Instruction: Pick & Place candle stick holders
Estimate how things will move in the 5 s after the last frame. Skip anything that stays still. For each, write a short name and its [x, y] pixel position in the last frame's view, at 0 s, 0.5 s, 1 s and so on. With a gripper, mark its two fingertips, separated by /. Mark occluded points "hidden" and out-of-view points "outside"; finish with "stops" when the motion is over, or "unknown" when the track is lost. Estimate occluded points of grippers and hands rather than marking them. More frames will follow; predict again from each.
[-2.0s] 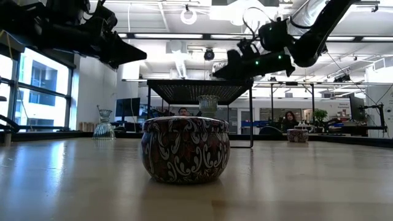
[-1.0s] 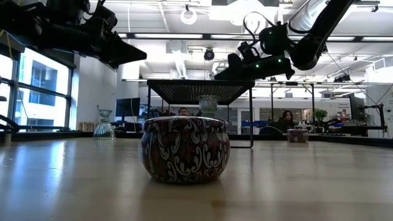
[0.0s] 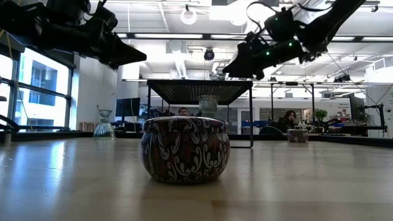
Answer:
robot's left gripper: [146, 57]/[146, 56] [146, 57]/[146, 56] [146, 57]/[146, 56] [146, 57]/[146, 56] [144, 64]/[144, 64] [145, 64]/[144, 63] [144, 65]/[144, 64] [144, 67]/[144, 66] [143, 67]/[143, 67] stops
robot's right gripper: [223, 71]/[228, 75] [237, 74]/[240, 76] [233, 88]/[234, 89] [227, 89]/[227, 89] [257, 85]/[257, 85] [292, 110]/[292, 110] [293, 118]/[299, 118] [289, 125]/[305, 123] [285, 123]/[303, 124] [286, 117]/[302, 114] [289, 128]/[304, 126]

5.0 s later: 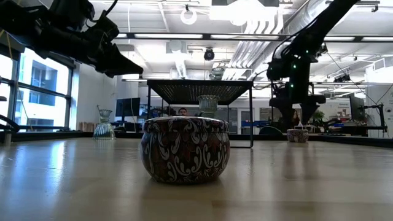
round patterned candle tin: [297, 136] [297, 136] [297, 136] [296, 136] [293, 136] [289, 133] [293, 115] [297, 98] [287, 101] [267, 118] [241, 131]
robot's right gripper: [289, 128]/[304, 126] [286, 129]/[301, 127] [285, 128]/[300, 127] [285, 133]/[300, 132] [286, 135]/[300, 134] [286, 141]/[297, 138] [285, 142]/[294, 140] [291, 114]/[299, 112] [300, 85]/[305, 90] [275, 126]/[273, 130] [247, 144]/[239, 144]

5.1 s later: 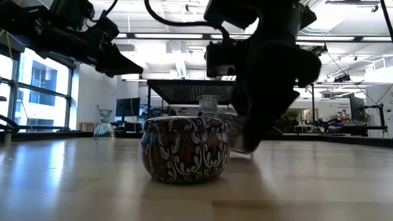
round patterned candle tin: [235, 133] [227, 131] [230, 142] stops
robot's left gripper: [142, 70]/[142, 70] [142, 70]/[142, 70] [142, 70]/[142, 70] [142, 72]/[142, 71] [145, 58]/[145, 58] [186, 90]/[184, 86] [199, 101]/[200, 90] [217, 108]/[229, 101] [232, 109]/[250, 102] [228, 113]/[247, 105] [216, 126]/[241, 125]
robot's right gripper: [247, 150]/[239, 149] [240, 147]/[231, 146] [245, 124]/[233, 127] [268, 116]/[260, 118] [258, 81]/[258, 81] [258, 77]/[258, 77] [255, 74]/[255, 74] [253, 70]/[253, 70] stops

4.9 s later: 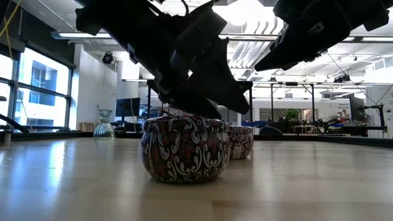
round patterned candle tin: [230, 142] [229, 142] [212, 112] [184, 62] [165, 29] [173, 62] [174, 79] hidden hidden hidden hidden
robot's left gripper: [219, 120]/[243, 114] [221, 137]/[248, 140] [224, 142]/[243, 146] [224, 110]/[238, 100] [162, 38]/[171, 22] [173, 69]/[186, 65] [175, 88]/[188, 85] stops

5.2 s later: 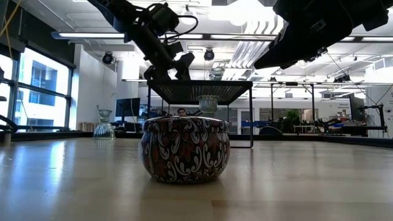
robot's left gripper: [176, 88]/[190, 87] [176, 88]/[192, 86] [169, 86]/[186, 87] [170, 90]/[184, 90] [172, 89]/[186, 88] [173, 89]/[187, 87] [177, 70]/[188, 68] [177, 43]/[177, 42] [152, 60]/[152, 60] [149, 65]/[149, 65] [149, 65]/[149, 65]
robot's right gripper: [254, 66]/[254, 66] [254, 66]/[254, 66] [254, 66]/[254, 66] [254, 67]/[254, 67] [254, 66]/[254, 66] [254, 66]/[254, 66] [255, 66]/[255, 66] [280, 74]/[280, 74] [229, 84]/[232, 88] [201, 97]/[218, 104] [194, 105]/[205, 108]

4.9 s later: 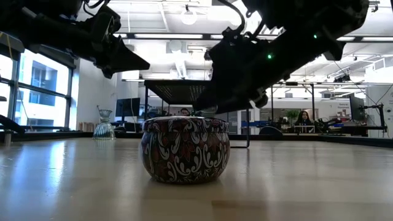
ribbed glass candlestick holder: [207, 122] [204, 111] [214, 72] [224, 38] [222, 51] [220, 65] [219, 74] stops
robot's right gripper: [194, 108]/[207, 112] [195, 95]/[202, 98] [206, 50]/[210, 57] [218, 19]/[222, 27] [217, 53]/[222, 57] [213, 64]/[218, 67] [214, 66]/[219, 69] [214, 65]/[218, 68] [213, 61]/[220, 65] [233, 59]/[237, 63] [229, 82]/[230, 83]

